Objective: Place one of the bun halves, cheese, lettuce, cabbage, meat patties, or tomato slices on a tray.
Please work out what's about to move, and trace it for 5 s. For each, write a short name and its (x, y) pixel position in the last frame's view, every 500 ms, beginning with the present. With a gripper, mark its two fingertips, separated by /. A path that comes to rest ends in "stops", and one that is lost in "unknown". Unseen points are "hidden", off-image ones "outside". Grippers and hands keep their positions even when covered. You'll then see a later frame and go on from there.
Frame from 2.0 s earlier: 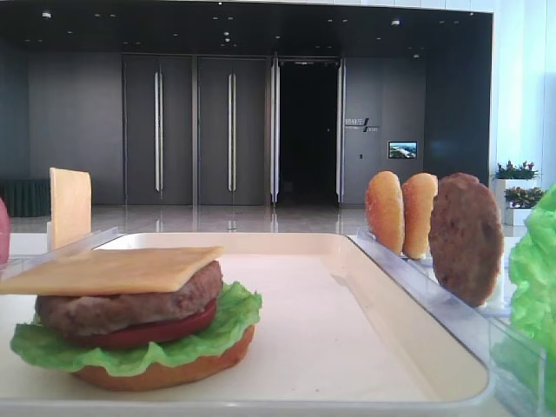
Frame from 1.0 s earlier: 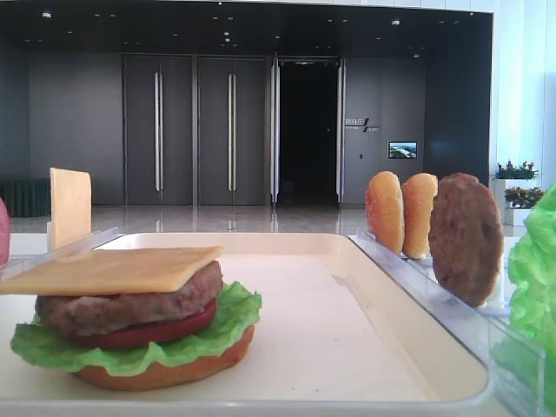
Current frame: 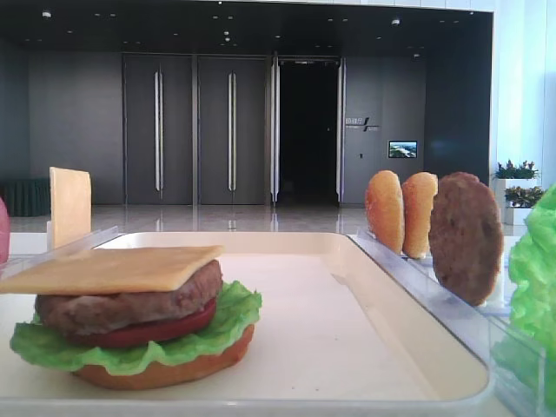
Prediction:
black robot gripper: outside outside (518, 25)/(554, 30) (388, 19)/(434, 30) (382, 27)/(434, 40) (368, 72)/(419, 81) (363, 108)/(415, 116) (356, 141)/(409, 149) (352, 169)/(404, 177) (349, 183)/(403, 191) (356, 194)/(402, 199)

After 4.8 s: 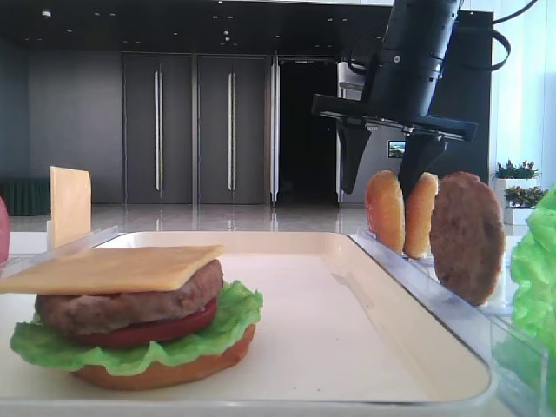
sesame top bun half: (384, 213) (385, 214) (385, 214) (387, 193) (402, 133) (401, 24) hidden hidden hidden hidden hidden
black robot gripper: (347, 192)/(402, 200) (368, 196)/(401, 198) (369, 196)/(401, 198) (372, 173)/(405, 170) (386, 111)/(421, 105) outside outside outside outside outside outside

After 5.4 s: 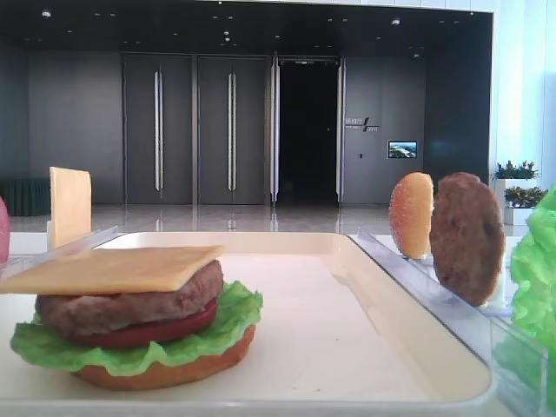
sesame top bun half: hidden hidden hidden (255, 54) (252, 65) (194, 86) (123, 127) (112, 178) (113, 191) (116, 194) (119, 197)
black robot gripper: outside outside outside (271, 0)/(297, 49) (267, 0)/(294, 61) (212, 7)/(240, 84) (146, 49)/(172, 125) (131, 106)/(158, 174) (132, 121)/(159, 186) (133, 127)/(160, 189) (135, 132)/(162, 192)

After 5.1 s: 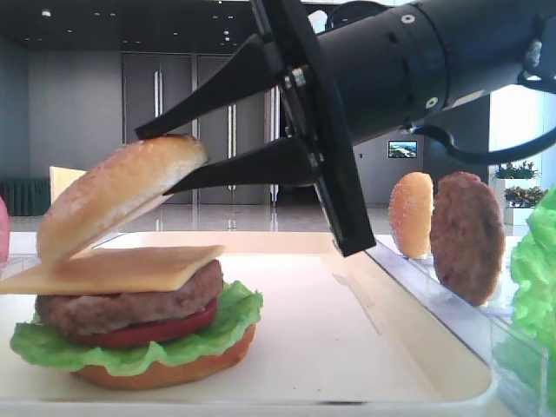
sesame top bun half: (120, 197) (118, 200) (117, 205) (129, 222) (137, 237) (139, 242) stops
black robot gripper: (135, 133)/(162, 193) (133, 135)/(162, 198) (131, 138)/(164, 207) (151, 149)/(201, 226) (199, 152)/(253, 214) (292, 126)/(345, 171) outside outside outside outside outside

